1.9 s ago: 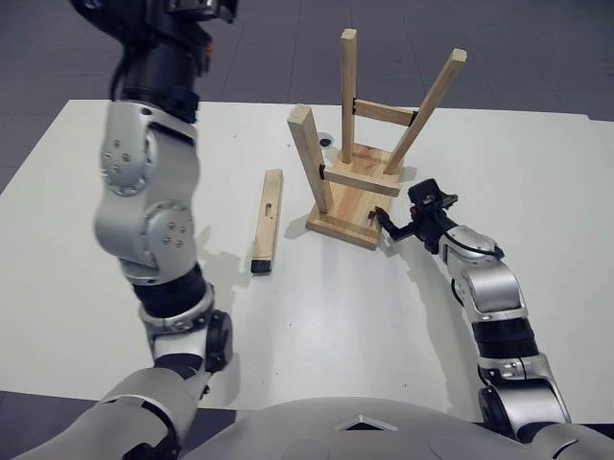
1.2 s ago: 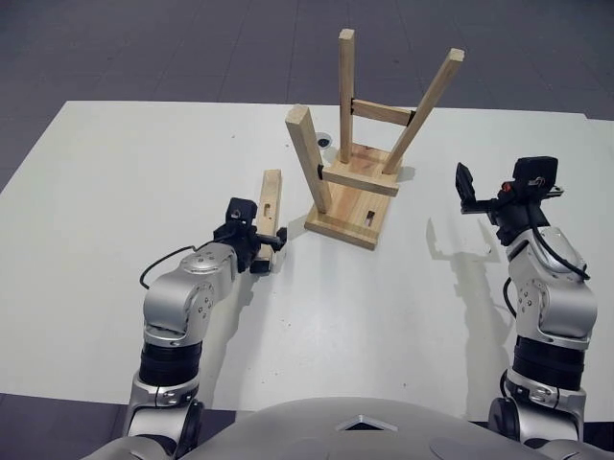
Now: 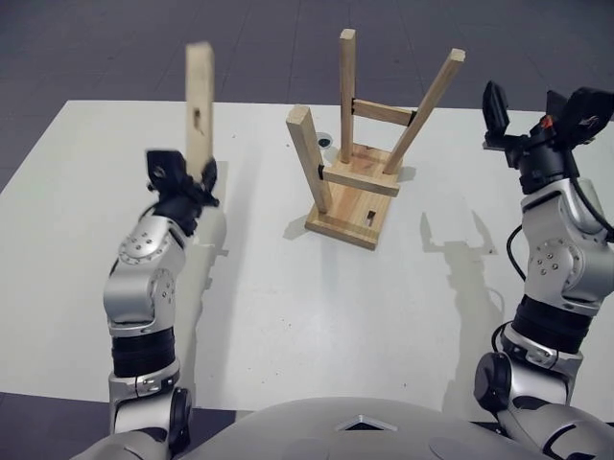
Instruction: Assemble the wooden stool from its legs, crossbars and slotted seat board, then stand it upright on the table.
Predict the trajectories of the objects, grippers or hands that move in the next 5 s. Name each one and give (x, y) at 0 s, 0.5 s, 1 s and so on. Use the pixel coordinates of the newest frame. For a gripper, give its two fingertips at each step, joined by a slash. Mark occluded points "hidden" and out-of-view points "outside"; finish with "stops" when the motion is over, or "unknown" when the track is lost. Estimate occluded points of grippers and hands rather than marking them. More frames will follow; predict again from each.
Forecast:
slotted wooden leg: (199, 125) (319, 50) (394, 7) (402, 9) (410, 11) (492, 7) (497, 136) (447, 187) (448, 180) (448, 174) (449, 169)
left gripper: (182, 160)/(212, 159) (311, 60)/(339, 60) (386, 0)/(415, 5) (384, 0)/(415, 18) (381, 0)/(415, 31) (328, 0)/(417, 24) (67, 53)/(136, 41) (104, 54)/(165, 44) (117, 48)/(180, 38) (131, 42)/(196, 32) (144, 36)/(211, 25)
right gripper: (491, 81)/(552, 91) outside outside outside outside outside (527, 79)/(550, 84) (484, 146)/(500, 152) (480, 136)/(497, 144) (477, 127)/(494, 136) (473, 120)/(490, 129)

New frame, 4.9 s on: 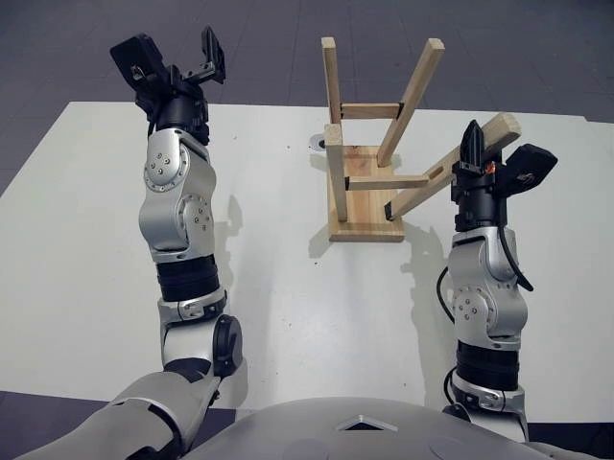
slotted wooden leg: (449, 169) (447, 168) (446, 167) (442, 165) (437, 163) (430, 159) (424, 154) (423, 154) (420, 155) (418, 156) (415, 155)
wooden stool frame: (369, 155) (367, 155) (365, 154) (362, 154) (357, 153) (352, 151) (346, 149) (344, 149) (342, 149) stops
left gripper: (142, 37)/(208, 27) (151, 31)/(220, 19) (160, 25)/(232, 11) (177, 15)/(254, 5) (201, 3)/(282, 1) (282, 2)/(349, 39) (378, 5)/(426, 87) (394, 127)/(397, 187) (390, 125)/(395, 184) (385, 122)/(394, 181) (378, 118)/(392, 177)
right gripper: (474, 120)/(491, 129) (470, 119)/(488, 129) (466, 118)/(484, 128) (460, 117)/(479, 126) (454, 116)/(473, 125) (446, 112)/(466, 120) (437, 106)/(459, 115) (436, 106)/(458, 115) (433, 108)/(454, 116) (429, 110)/(451, 118) (425, 109)/(448, 117)

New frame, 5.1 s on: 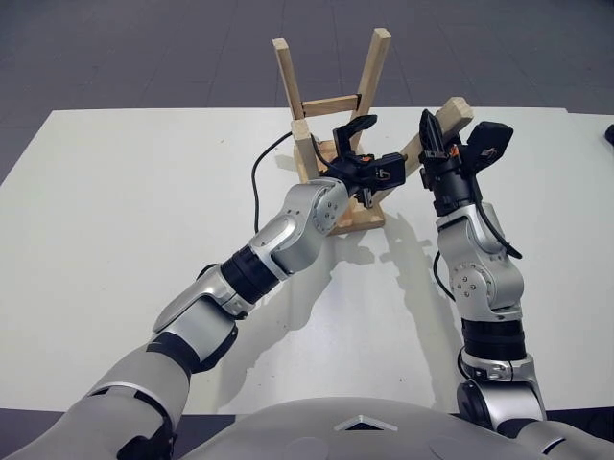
slotted wooden leg: (414, 155) (412, 152) (408, 152) (404, 151) (404, 149) (405, 147) (406, 147) (408, 148) stops
left gripper: (377, 117)/(391, 176) (373, 114)/(391, 173) (370, 112)/(392, 171) (367, 110)/(393, 169) (372, 112)/(401, 169) (377, 114)/(408, 170) (327, 99)/(366, 142) (240, 73)/(292, 94) (154, 46)/(218, 47) (124, 47)/(188, 41) (109, 53)/(168, 45)
right gripper: (425, 109)/(447, 117) (420, 105)/(442, 113) (413, 106)/(436, 113) (405, 107)/(429, 112) (404, 106)/(428, 111) (403, 105)/(428, 110) (402, 112)/(427, 116) (400, 125)/(426, 126) (398, 138)/(424, 137) (442, 108)/(485, 109) (499, 68)/(560, 73)

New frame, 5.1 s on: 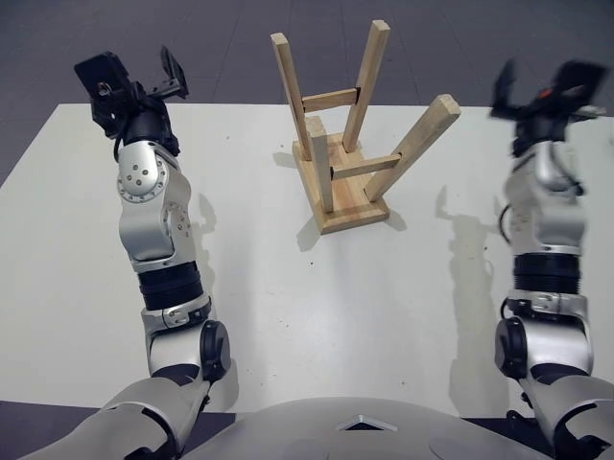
slotted wooden leg: (411, 149) (402, 157) (401, 157) (397, 154) (396, 153) (398, 156) (401, 157) (393, 159) (365, 166) (337, 173) (331, 178)
wooden stool frame: (341, 146) (343, 149) (343, 149) (340, 147) (339, 147) (341, 148) (344, 149) (336, 151) (307, 155) (278, 159) (271, 161)
left gripper: (106, 55)/(164, 46) (166, 79)/(224, 72) (148, 98)/(204, 84) (126, 122)/(182, 102) (205, 136)/(267, 136) (232, 131)/(293, 142) (235, 112)/(296, 128) (214, 99)/(278, 114) (171, 119)/(232, 125) (128, 139)/(185, 137) (120, 148)/(175, 144)
right gripper: (510, 59)/(576, 65) (444, 110)/(508, 113) (419, 48)/(474, 61) outside (404, 149)/(467, 148) (405, 152)/(464, 148) (412, 143)/(468, 138) (417, 124)/(474, 119) (405, 111)/(463, 104) (394, 99)/(452, 90) (385, 105)/(443, 92)

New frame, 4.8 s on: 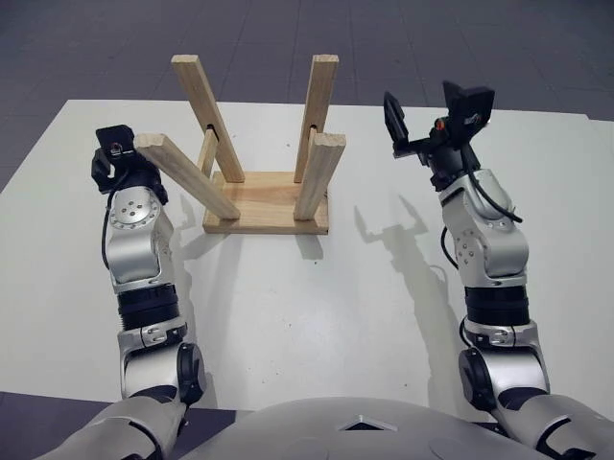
slotted wooden leg: (319, 177) (348, 179) (377, 180) (390, 183) (393, 185) (393, 186) (392, 186) (390, 187) (398, 176) (386, 162) (368, 157)
wooden stool frame: (261, 161) (286, 162) (311, 163) (323, 164) (326, 166) (327, 167) (325, 167) (324, 168) (328, 191) (323, 198) (314, 194)
left gripper: (102, 150)/(157, 144) (148, 145)/(202, 144) (194, 139)/(248, 144) (193, 132)/(242, 147) (160, 125)/(201, 154) (169, 126)/(202, 159) (205, 134)/(229, 163) (242, 142)/(256, 168) (249, 128)/(259, 142) (249, 112)/(258, 113) (260, 111)/(270, 103)
right gripper: (387, 92)/(445, 81) (383, 124)/(439, 108) (379, 157)/(432, 135) (406, 156)/(451, 129) (454, 132)/(486, 100) (456, 135)/(480, 104) (428, 154)/(446, 130) (400, 174)/(413, 155) (402, 146)/(412, 133) (386, 114)/(395, 112) (347, 120)/(358, 124)

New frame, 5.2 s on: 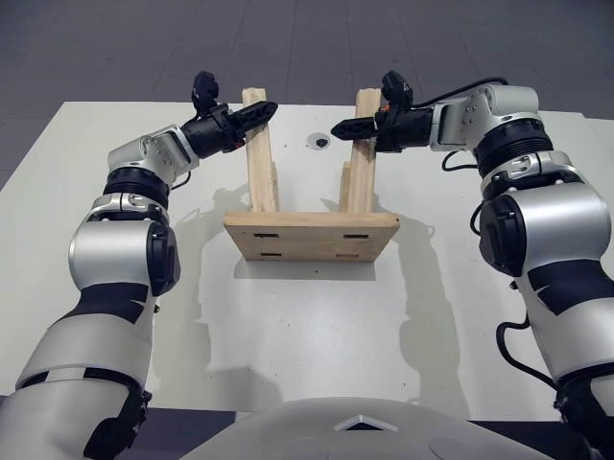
slotted wooden leg: (363, 158) (361, 156) (361, 156) (361, 156) (361, 156) (361, 156) (361, 156) (361, 156) (356, 138) (351, 121) (342, 115)
wooden stool frame: (312, 194) (308, 192) (308, 192) (308, 192) (308, 192) (308, 192) (308, 192) (308, 193) (303, 156) (298, 120) (294, 119)
left gripper: (268, 113)/(278, 104) (259, 104)/(267, 93) (174, 75)/(182, 61) (163, 111)/(191, 120) (193, 158)/(231, 186) (217, 183)/(249, 216) (237, 205)/(262, 239) (244, 213)/(256, 234) (233, 140)/(243, 145) (223, 66)/(230, 56) (215, 57)/(220, 36)
right gripper: (331, 131)/(343, 135) (328, 135)/(341, 138) (403, 84)/(419, 100) (422, 146)/(445, 141) (403, 212)/(426, 185) (382, 230)/(403, 196) (366, 242)/(383, 205) (369, 231)/(378, 211) (377, 144)/(384, 140) (384, 57)/(390, 70) (371, 49)/(377, 74)

